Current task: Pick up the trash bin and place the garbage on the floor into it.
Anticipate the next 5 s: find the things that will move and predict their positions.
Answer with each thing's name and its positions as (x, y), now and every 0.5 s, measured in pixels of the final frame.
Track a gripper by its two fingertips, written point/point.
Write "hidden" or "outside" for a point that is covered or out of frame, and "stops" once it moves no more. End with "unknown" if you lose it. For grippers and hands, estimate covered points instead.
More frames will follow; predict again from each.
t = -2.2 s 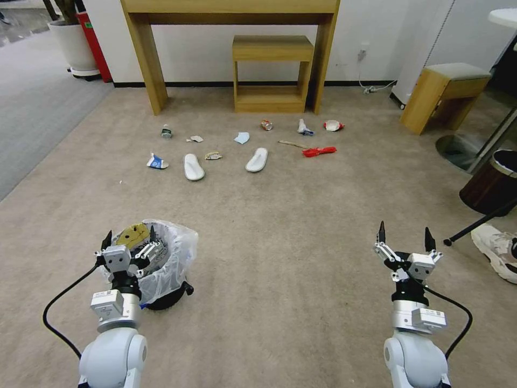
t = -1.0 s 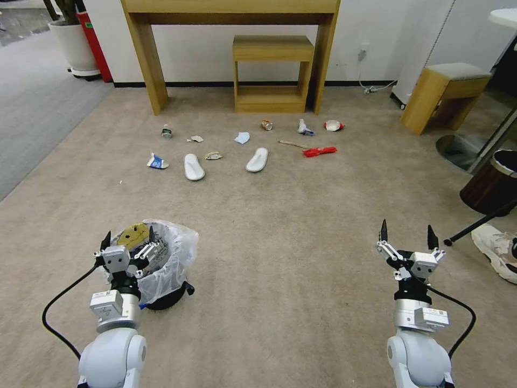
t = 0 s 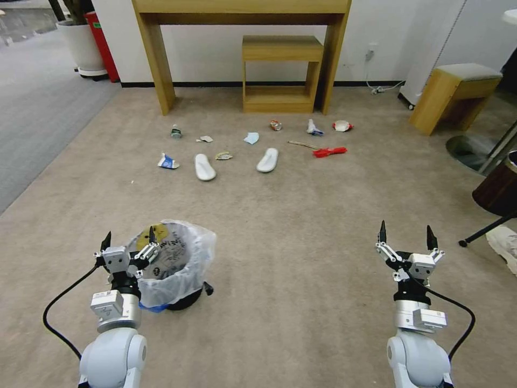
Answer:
trash bin with plastic liner: (171, 264) (199, 264) (205, 264) (203, 278) (200, 301) (197, 325) (196, 330) stops
white slipper: (204, 167) (221, 167) (225, 167) (224, 172) (223, 180) (222, 188) stops
robot's left gripper: (112, 236)/(154, 230) (113, 237)/(154, 231) (114, 238)/(155, 231) (114, 238)/(155, 232) (113, 237)/(155, 231) (112, 240)/(154, 234) (121, 244)/(161, 237) (127, 269)/(167, 262) (126, 321)/(168, 313) (121, 339)/(165, 329) (122, 335)/(163, 325)
robot's right gripper: (429, 228)/(384, 223) (430, 228)/(384, 223) (430, 227)/(385, 223) (432, 227)/(386, 223) (432, 227)/(387, 223) (434, 226)/(388, 222) (437, 228)/(391, 224) (446, 228)/(400, 224) (446, 230)/(400, 226) stops

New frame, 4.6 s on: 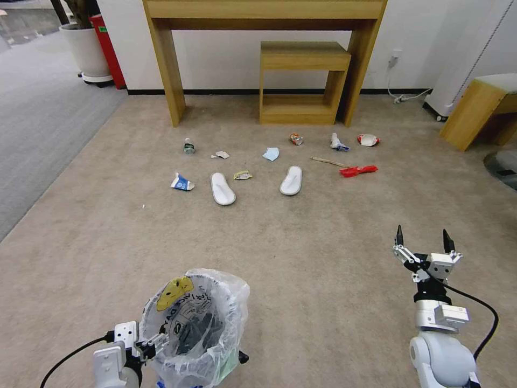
trash bin with plastic liner: (196, 330) (196, 330) (196, 330) (194, 330) (193, 331) (191, 332) (196, 331) (198, 329) (197, 323) (192, 311) (188, 303)
robot's left gripper: (121, 338)/(164, 329) (122, 335)/(163, 324) (127, 337)/(166, 326) (133, 335)/(164, 327) (133, 336)/(164, 327) (137, 335)/(166, 327) (148, 331)/(155, 329) (152, 328)/(154, 328) (154, 320)/(155, 320) (145, 303)/(145, 303) (146, 297)/(146, 297)

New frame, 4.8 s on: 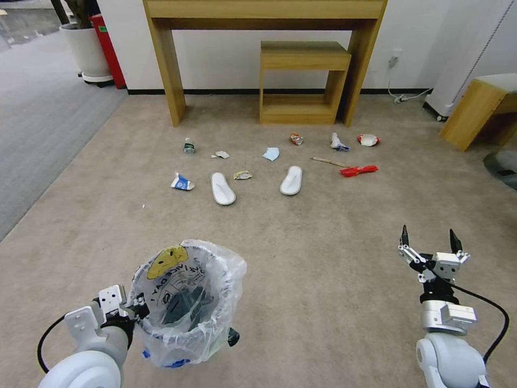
trash bin with plastic liner: (188, 303) (188, 302) (188, 300) (185, 297) (183, 294) stops
white slipper: (222, 189) (222, 189) (222, 189) (222, 189) (222, 189) (223, 189) (226, 189) (235, 189) (244, 189) (254, 189) (272, 189)
robot's left gripper: (142, 296)/(142, 296) (143, 294)/(143, 294) (141, 296)/(142, 296) (140, 292)/(140, 292) (137, 288)/(137, 288) stops

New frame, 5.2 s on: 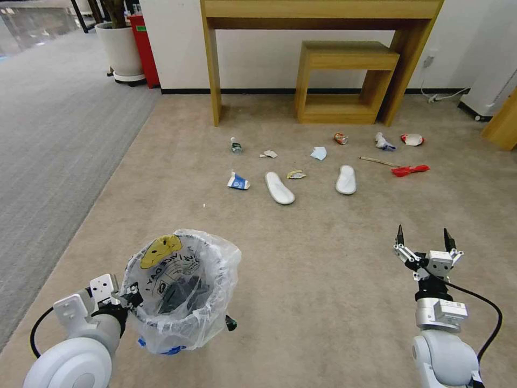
white slipper: (279, 188) (291, 188) (289, 188) (291, 198) (292, 208) (293, 218) (296, 237) (301, 265) (304, 281) (306, 293) (306, 293)
robot's right gripper: (446, 231)/(401, 227) (446, 229)/(400, 226) (447, 228)/(401, 226) (445, 228)/(399, 225) (444, 228)/(398, 226) (443, 228)/(397, 226) (442, 228)/(397, 226) (441, 228)/(396, 226) (440, 227)/(395, 225) (434, 225)/(390, 224) (416, 219)/(376, 223)

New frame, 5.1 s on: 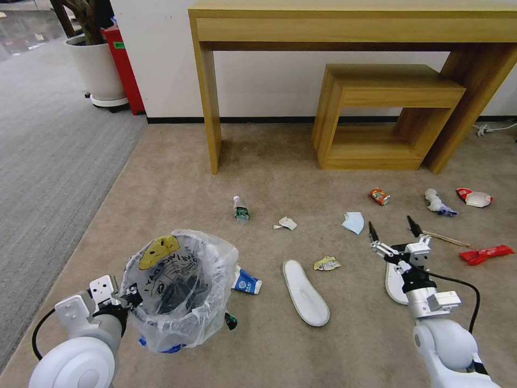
white slipper: (306, 293) (306, 293) (306, 293) (306, 293) (306, 293) (306, 293) (307, 293) (306, 270) (296, 224) (237, 178) (186, 201)
robot's right gripper: (408, 218)/(369, 224) (393, 253)/(361, 261) (349, 296)/(325, 310) (338, 292)/(316, 306) (323, 295)/(303, 310) (312, 295)/(300, 303) (313, 296)/(309, 300) (315, 287)/(315, 287) (303, 233)/(303, 234) (250, 195)/(250, 195) (201, 216)/(200, 216)

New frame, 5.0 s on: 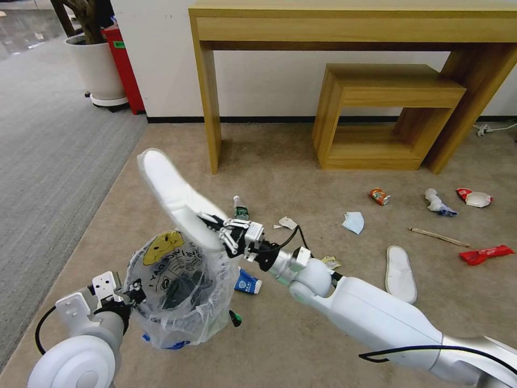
trash bin with plastic liner: (183, 288) (187, 289) (183, 289) (184, 286) (184, 287) (184, 287) (177, 288) (162, 292) (152, 292) (154, 291) (157, 290)
white slipper: (186, 201) (143, 224) (143, 246) (171, 280) (173, 282) (175, 283) (169, 285) (154, 290) (144, 291) (147, 289) (149, 288)
robot's left gripper: (139, 282)/(140, 282) (143, 283)/(143, 283) (140, 282)/(140, 282) (140, 281)/(140, 280) (138, 281)/(138, 281) (140, 281)/(140, 281) (136, 282)/(136, 282) (119, 290)/(119, 289) (108, 291)/(108, 291) (113, 288)/(114, 288) (115, 288)/(115, 288)
robot's right gripper: (201, 216)/(200, 216) (164, 234)/(164, 235) (162, 255)/(160, 258) (184, 240)/(172, 264) (211, 205)/(194, 224) (283, 208)/(259, 220) (291, 217)/(267, 230) (299, 220)/(276, 232) (298, 224)/(276, 237) (277, 242)/(261, 258) (259, 269)/(245, 284)

